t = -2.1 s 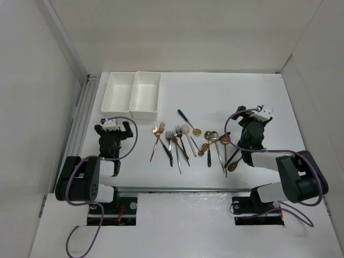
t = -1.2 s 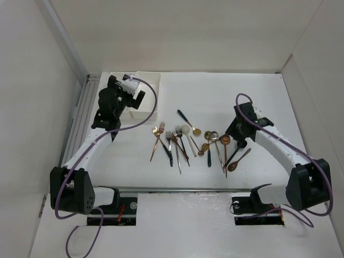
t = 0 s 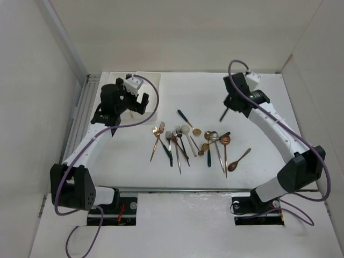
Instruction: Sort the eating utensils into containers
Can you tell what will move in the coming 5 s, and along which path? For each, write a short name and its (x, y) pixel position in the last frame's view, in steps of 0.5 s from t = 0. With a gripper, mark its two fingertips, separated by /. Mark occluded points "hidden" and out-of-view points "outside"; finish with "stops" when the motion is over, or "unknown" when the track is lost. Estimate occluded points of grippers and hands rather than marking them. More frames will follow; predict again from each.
black spoon: (227, 108) (179, 74) (164, 76) hidden hidden (121, 100) (123, 101) (123, 101) hidden hidden (123, 101)
large copper spoon: (226, 154) (226, 154) (226, 154) (226, 154) (226, 154) (226, 154) (227, 150) (224, 122) (195, 82) (170, 79) (145, 80)
robot's left gripper: (132, 91)/(149, 101) (161, 81)/(171, 91) (168, 91)/(171, 93) (149, 88)/(150, 88) (119, 94)/(120, 94) (112, 103)/(124, 105) (101, 70)/(118, 72) (138, 69)/(152, 77) (173, 84)/(181, 93) (173, 89)/(175, 91) (131, 83)/(132, 83)
robot's right gripper: (231, 103)/(232, 103) (169, 80)/(170, 80) (161, 80)/(162, 80) (169, 82)/(181, 85) (208, 126)/(215, 127) (227, 146)/(235, 149) (228, 155)/(228, 155) (231, 113)/(231, 113) (181, 78)/(181, 78) (172, 81)/(172, 81) (200, 84)/(214, 87)

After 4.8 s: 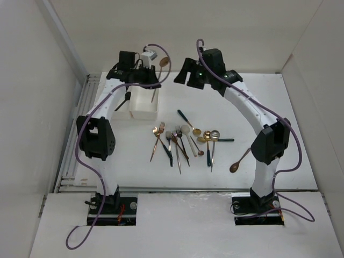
large copper spoon: (160, 78) (120, 84) (121, 89) (122, 95) stops
brown wooden spoon: (240, 161) (240, 161) (238, 154) (237, 146) (227, 126) (206, 120) (185, 114) (161, 101) (131, 84) (122, 87) (121, 94)
robot's left gripper: (160, 85)/(161, 86) (120, 89)/(121, 89) (115, 97)/(124, 98) (116, 91)/(124, 92) (135, 71)/(142, 83) (175, 83)/(170, 98) (181, 96)/(178, 101) (169, 93)/(169, 95) (126, 77)/(127, 78) (121, 96)/(128, 96) (91, 66)/(112, 66)
robot's right gripper: (176, 80)/(188, 83) (230, 118)/(246, 126) (237, 156)/(247, 164) (237, 163)/(237, 163) (223, 101)/(223, 101) (181, 111)/(181, 111) (176, 111)/(176, 111) (186, 93)/(193, 99) (207, 77)/(221, 85) (211, 135)/(219, 137) (207, 145)/(220, 146)

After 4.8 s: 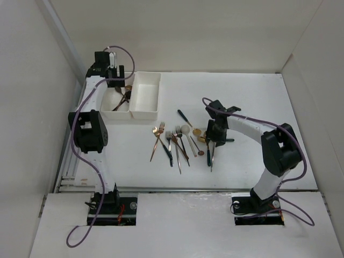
gold spoon with green handle: (216, 140) (216, 140) (214, 130) (211, 105) (208, 80) (192, 65) (178, 65) (174, 68) (147, 74) (125, 88) (126, 98)
gold spoon with green handle: (189, 123) (189, 123) (189, 120) (189, 114) (189, 109) stops
silver spoon: (214, 149) (214, 149) (213, 148) (212, 145) (211, 142) stops
gold spoon with green handle: (209, 148) (209, 148) (209, 146) (209, 139) (210, 133) stops
robot's left gripper: (106, 86)/(122, 85) (88, 49)/(111, 49) (96, 57)/(118, 59) (93, 58)/(115, 59) (112, 63)/(132, 67) (167, 79)/(176, 89) (168, 84)/(176, 91) (175, 88)/(176, 89) (136, 82)/(138, 82) (116, 96)/(127, 98) (136, 68)/(150, 78)
robot's right gripper: (208, 144)/(216, 146) (210, 133)/(224, 128) (221, 144)/(230, 134) (222, 137)/(222, 137) (216, 106)/(217, 105) (173, 82)/(173, 82) (171, 77)/(171, 77) (171, 80)/(171, 80) (177, 83)/(188, 87) (194, 86)/(209, 90) (215, 81)/(232, 85)

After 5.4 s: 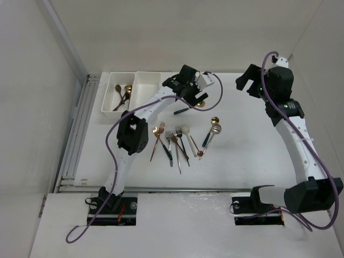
gold spoon with green handle: (189, 107) (189, 107) (179, 84) (135, 76) (117, 90) (117, 95) hidden hidden hidden hidden (117, 95)
silver spoon: (210, 141) (210, 141) (210, 141) (210, 141) (210, 141) (211, 142) (201, 114) (186, 90) (173, 87) (157, 87) (133, 94)
robot's left gripper: (187, 89)/(196, 103) (181, 105)/(187, 112) (184, 101)/(185, 102) (106, 62)/(109, 62) (119, 104)/(124, 104) (117, 91)/(126, 92) (143, 83)/(154, 88) (174, 89)/(181, 96) (179, 98)/(180, 99) (140, 83)/(141, 83) (115, 97)/(123, 99)
robot's right gripper: (236, 79)/(253, 85) (236, 82)/(253, 86) (231, 84)/(247, 89) (221, 117)/(228, 121) (214, 135)/(220, 138) (211, 140)/(213, 141) (220, 125)/(220, 125) (184, 87)/(184, 87) (176, 86)/(176, 86) (188, 93)/(200, 98) (204, 127)/(217, 132)

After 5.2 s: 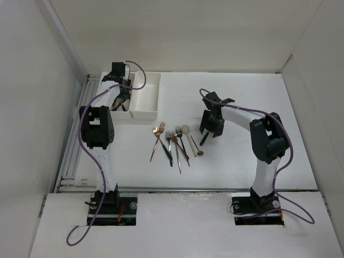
gold spoon with green handle: (209, 131) (207, 115) (187, 91) (176, 82) (144, 82) (119, 89) (120, 100) stops
small copper spoon: (197, 147) (197, 147) (197, 147) (197, 147) (197, 147) (197, 147) (197, 147) (197, 147) (196, 147) (194, 141) (196, 110)
robot's left gripper: (114, 97)/(123, 98) (131, 84)/(144, 88) (173, 90)/(182, 97) (175, 94)/(177, 96) (143, 87)/(145, 87) (118, 98)/(120, 98) (111, 101)/(122, 102) (112, 97)/(123, 98) (117, 92)/(129, 94) (119, 88)/(130, 91) (152, 81)/(156, 95)
robot's right gripper: (203, 133)/(213, 136) (209, 131)/(209, 131) (179, 88)/(179, 88) (173, 87)/(173, 87) (175, 95)/(185, 97) (191, 141)/(199, 140) (196, 149)/(204, 149) (201, 151)/(206, 153) (200, 154)/(203, 155) (200, 154)/(200, 154) (204, 116)/(204, 116)

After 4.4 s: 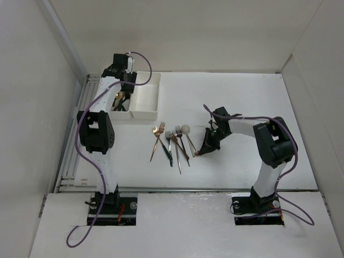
small copper spoon: (194, 147) (196, 115) (191, 106) (183, 108) (180, 106) (153, 89) (127, 82) (121, 88) (123, 92) stops
beige spoon: (188, 139) (188, 139) (188, 139) (188, 139) (188, 139) (188, 139) (188, 139) (188, 139) (188, 139) (189, 138) (186, 116)
robot's left gripper: (117, 89)/(129, 91) (143, 81)/(150, 94) (181, 94)/(176, 108) (185, 96)/(182, 102) (178, 103)/(178, 104) (174, 97)/(174, 98) (128, 89)/(129, 89) (109, 96)/(124, 95) (89, 70)/(108, 70) (96, 73)/(114, 74) (148, 80)/(162, 91)
robot's right gripper: (199, 154)/(199, 154) (205, 126)/(205, 126) (198, 113)/(198, 113) (189, 115)/(189, 115) (189, 110)/(189, 110) (184, 96)/(194, 102) (192, 96)/(204, 103) (183, 122)/(199, 123) (184, 135)/(197, 133) (184, 128)/(192, 127) (185, 94)/(193, 94)

